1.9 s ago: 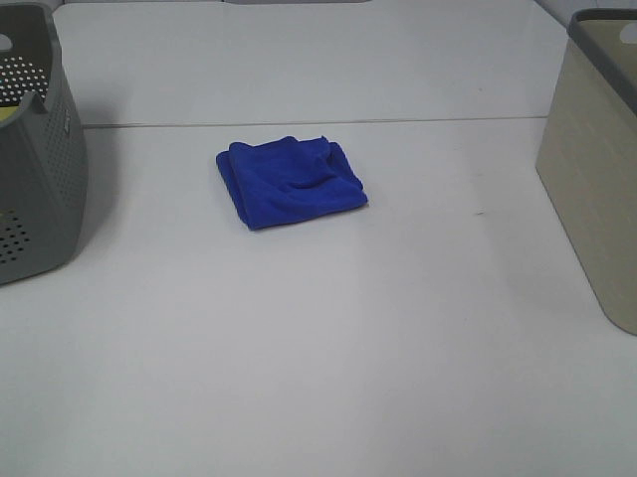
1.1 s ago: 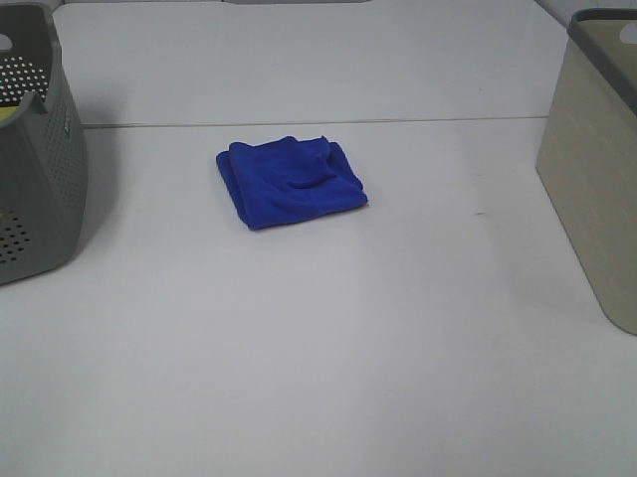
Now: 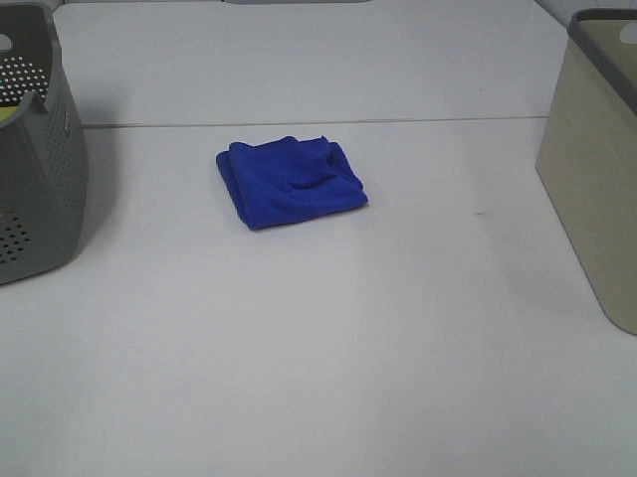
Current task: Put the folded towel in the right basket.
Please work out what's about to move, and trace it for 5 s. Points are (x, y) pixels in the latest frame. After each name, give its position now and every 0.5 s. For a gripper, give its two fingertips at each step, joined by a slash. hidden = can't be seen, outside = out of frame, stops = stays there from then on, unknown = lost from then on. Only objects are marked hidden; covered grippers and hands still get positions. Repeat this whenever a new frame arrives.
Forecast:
folded blue towel: (291, 183) (291, 183) (291, 183) (291, 183) (291, 183) (291, 183) (291, 183) (291, 183) (291, 183) (265, 186) (239, 186)
black robot gripper: outside outside outside outside outside outside (327, 75)/(382, 104) (331, 112)/(382, 142) (332, 141)/(377, 170) (294, 174)/(319, 188) (262, 196)/(268, 195)

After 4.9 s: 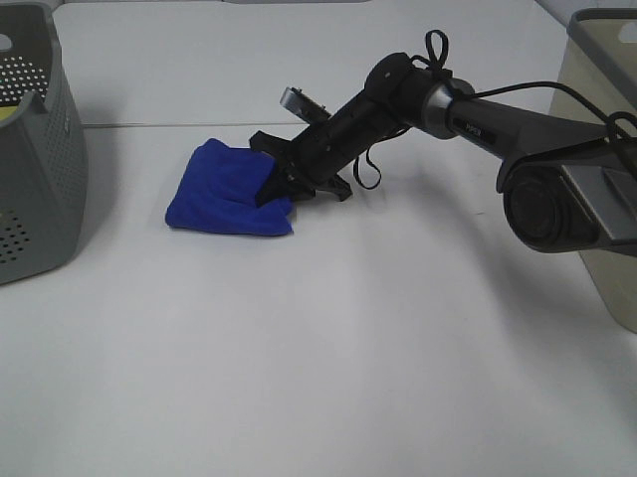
folded blue towel: (233, 190) (283, 161) (376, 39) (575, 14) hidden hidden hidden hidden hidden hidden hidden
black robot gripper: (258, 204)/(264, 203) (293, 144)/(298, 146) outside outside outside outside outside outside outside outside outside

